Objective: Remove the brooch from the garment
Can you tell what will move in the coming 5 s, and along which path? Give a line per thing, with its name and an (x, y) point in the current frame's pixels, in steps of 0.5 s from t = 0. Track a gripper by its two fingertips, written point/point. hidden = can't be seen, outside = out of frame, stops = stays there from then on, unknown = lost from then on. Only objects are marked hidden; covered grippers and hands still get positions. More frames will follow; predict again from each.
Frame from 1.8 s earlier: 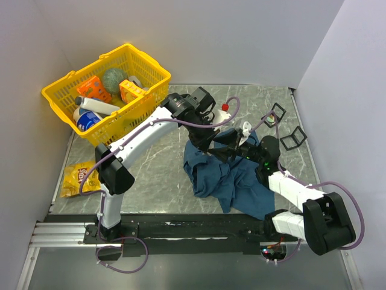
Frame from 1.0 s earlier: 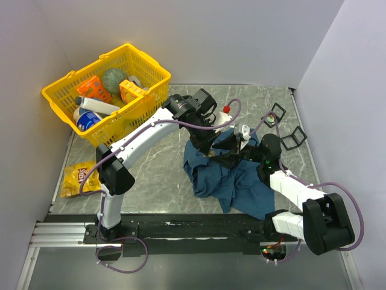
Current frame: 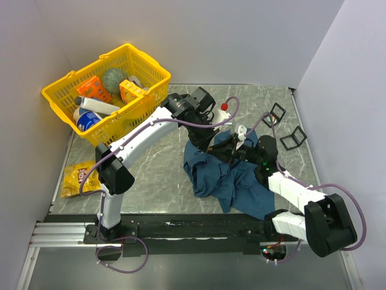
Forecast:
gold brooch: (209, 150) (211, 153) (209, 150) (196, 148) hidden hidden (213, 137) (224, 140) (223, 139) (217, 144) (219, 151)
robot's left gripper: (206, 152)/(206, 152) (209, 153)/(209, 153) (206, 151)/(206, 151) (194, 148)/(194, 148) (184, 147)/(184, 147) (179, 145)/(179, 145) (210, 136)/(210, 136) (221, 140)/(221, 140) (219, 139)/(219, 139) (213, 144)/(213, 144) (218, 153)/(218, 153)
robot's right gripper: (207, 151)/(208, 148) (211, 149)/(216, 138) (221, 161)/(223, 146) (212, 177)/(213, 165) (215, 166)/(215, 166) (222, 161)/(225, 152) (220, 158)/(222, 141) (218, 150)/(222, 135) (223, 150)/(225, 137) (225, 146)/(226, 135) (222, 145)/(223, 138)

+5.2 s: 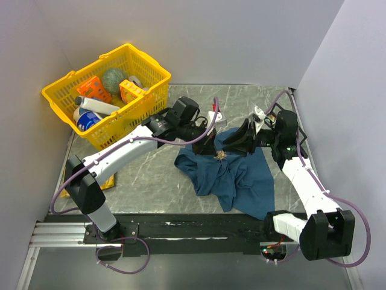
robot's left gripper: (217, 155)/(217, 155) (218, 155)/(218, 155) (218, 155)/(218, 155) (218, 156)/(218, 156) (218, 156)/(218, 156) (217, 150)/(220, 160) (216, 149)/(218, 161) (217, 150)/(217, 160) (220, 145)/(220, 157) (222, 151)/(222, 157) (223, 153)/(223, 156)
robot's right gripper: (223, 149)/(223, 142) (221, 153)/(220, 149) (220, 155)/(219, 152) (220, 154)/(219, 151) (219, 153)/(219, 153) (220, 151)/(220, 151) (222, 146)/(222, 146) stops

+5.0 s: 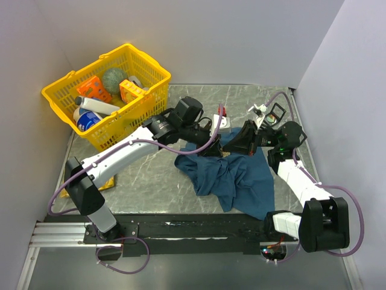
robot's left gripper: (222, 153)/(223, 156) (223, 153)/(224, 155) (225, 154)/(225, 156) (224, 153)/(225, 154) (224, 155)/(224, 156) (224, 154)/(225, 155) (224, 152)/(226, 162) (229, 148)/(231, 166) (219, 136)/(223, 154) (219, 145)/(220, 158) (221, 151)/(222, 160)

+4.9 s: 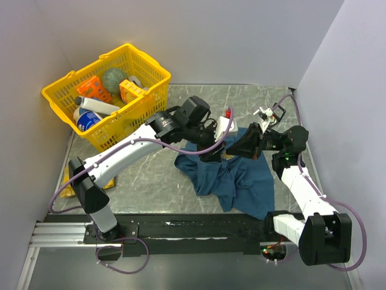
gold brooch: (227, 156) (227, 155) (227, 153) (227, 150) (225, 144) (225, 146) (225, 148) (224, 149) (225, 151) (226, 157) (231, 150)
robot's left gripper: (220, 149)/(222, 161) (222, 154)/(223, 158) (223, 157)/(223, 157) (222, 153)/(222, 153) (220, 148)/(220, 148) (220, 150)/(220, 150) (220, 151)/(220, 151) (220, 152)/(220, 152) (219, 151)/(220, 154) (218, 143)/(219, 158) (210, 130)/(216, 150)
robot's right gripper: (226, 151)/(226, 151) (226, 150)/(226, 150) (227, 150)/(226, 149) (232, 148)/(232, 142) (231, 152)/(230, 145) (227, 156)/(227, 153) (228, 153)/(228, 149) (229, 149)/(229, 149) (229, 152)/(229, 152) (230, 157)/(230, 157) (243, 145)/(243, 145)

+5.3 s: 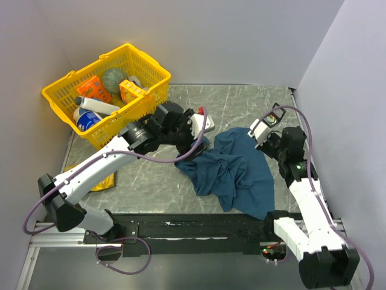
robot's left gripper: (194, 132)/(202, 153) (177, 141)/(186, 161) (166, 138)/(174, 160) (150, 129)/(161, 146) (152, 129)/(162, 145) (151, 128)/(161, 144) stops
robot's right gripper: (264, 139)/(264, 139) (277, 139)/(277, 139) (284, 134)/(284, 134) (292, 141)/(292, 141) (293, 139)/(293, 139) (293, 141)/(293, 141) (293, 139)/(293, 139) (293, 140)/(293, 140) (291, 143)/(294, 141) (287, 145)/(294, 141) (279, 140)/(296, 131)

